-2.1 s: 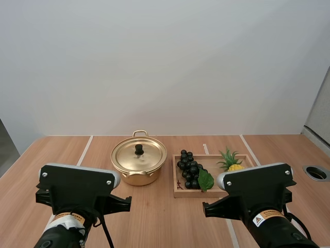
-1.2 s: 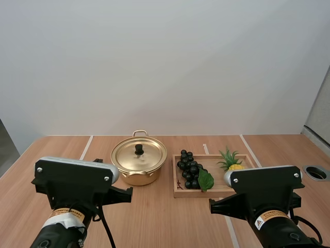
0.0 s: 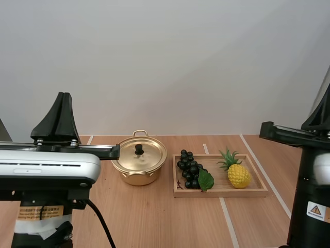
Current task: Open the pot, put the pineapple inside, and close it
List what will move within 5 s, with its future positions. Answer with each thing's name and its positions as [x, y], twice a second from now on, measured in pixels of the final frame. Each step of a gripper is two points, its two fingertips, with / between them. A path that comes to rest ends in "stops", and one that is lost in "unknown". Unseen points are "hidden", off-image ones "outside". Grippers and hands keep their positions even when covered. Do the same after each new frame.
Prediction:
robot's left gripper: [64, 97]/[64, 97] [21, 0]/[21, 0] outside outside [91, 66]/[91, 66] [119, 98]/[119, 98] [123, 128]/[123, 128] [121, 134]/[139, 141] [128, 142]/[144, 149] [132, 141]/[147, 151] [133, 147]/[147, 155]
robot's right gripper: outside [328, 2]/[328, 2] outside [289, 28]/[290, 28] [270, 98]/[271, 98] [261, 121]/[261, 121] [257, 129]/[257, 129] [255, 133]/[255, 133] [250, 144]/[250, 144] stops

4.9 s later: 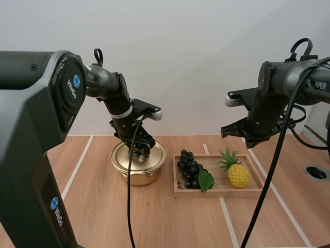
gold pot lid with black knob: [139, 154] [139, 154] [138, 148] [130, 68] hidden hidden hidden hidden hidden hidden hidden
yellow toy pineapple: [236, 171] [236, 171] [236, 171] [236, 171] [236, 171] [236, 171] [236, 171] [236, 171] [236, 171] [239, 150] [244, 70]
robot's left gripper: [133, 146]/[148, 155] [137, 150]/[145, 154] [137, 141]/[144, 145] [127, 61]/[136, 67] outside outside outside outside outside stops
robot's right gripper: [249, 144]/[249, 144] [249, 142]/[249, 142] [248, 139]/[248, 139] [245, 136]/[245, 136] [238, 148]/[246, 148] [226, 152]/[250, 152] [225, 168]/[249, 167] [225, 179]/[248, 178] [226, 178]/[246, 177] [228, 169]/[248, 167] [238, 75]/[262, 73]

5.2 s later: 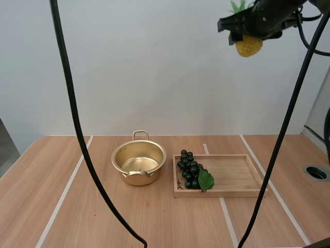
yellow toy pineapple: [246, 32] [174, 66] [143, 109] [142, 130] [144, 146] [144, 160] [142, 162] stops
robot's right gripper: [230, 40]/[255, 39] [156, 79]/[175, 74] [133, 121]/[149, 113] [135, 146]/[149, 138] [139, 166]/[152, 157] [139, 173]/[152, 164] [137, 175]/[150, 167] [136, 176]/[151, 166] [138, 168]/[152, 157] [135, 146]/[150, 134] [157, 74]/[179, 64]

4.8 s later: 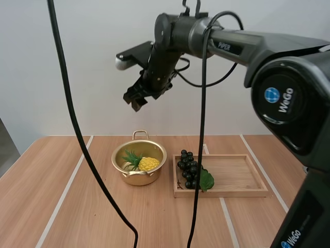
gold pot lid with black knob: hidden hidden hidden [113, 0] [126, 62] [137, 119] [138, 142] [138, 152] [138, 151] [138, 151] [139, 154]
robot's left gripper: outside outside outside outside [128, 57]/[138, 61] [134, 116]/[142, 119] [137, 135]/[144, 138] [137, 146]/[144, 149] [137, 145]/[143, 148] [137, 143]/[143, 146] [139, 149]/[145, 152]
robot's right gripper: [135, 107]/[154, 96] [200, 35]/[228, 26] [263, 8]/[271, 5] [260, 36]/[260, 36] [243, 88]/[243, 88] [253, 106]/[253, 106] [250, 123]/[250, 123] stops

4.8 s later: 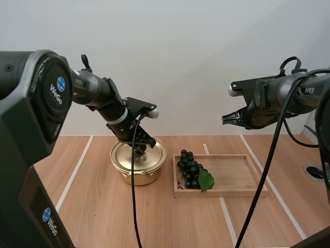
robot's left gripper: [138, 147]/[145, 150] [139, 149]/[146, 152] [134, 133]/[152, 142] [120, 18]/[147, 34] outside outside [33, 6]/[33, 6] [76, 97]/[76, 97] [93, 145]/[93, 145] [100, 170]/[100, 170] [103, 175]/[103, 175]
robot's right gripper: [249, 124]/[249, 124] [249, 124]/[249, 124] [249, 124]/[249, 124] [248, 129]/[248, 129] [264, 74]/[264, 74] [283, 24]/[283, 24] [288, 19]/[288, 19] [276, 49]/[276, 49] [251, 113]/[251, 113] [247, 152]/[247, 152] [242, 188]/[242, 188]

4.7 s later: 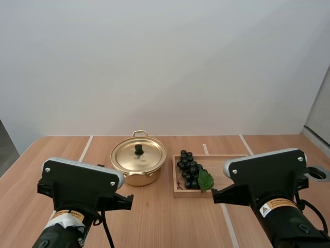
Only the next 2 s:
robot's left gripper: [100, 170]/[100, 170] [104, 177]/[104, 177] stops
robot's right gripper: [244, 167]/[244, 167] [242, 190]/[242, 190] stops

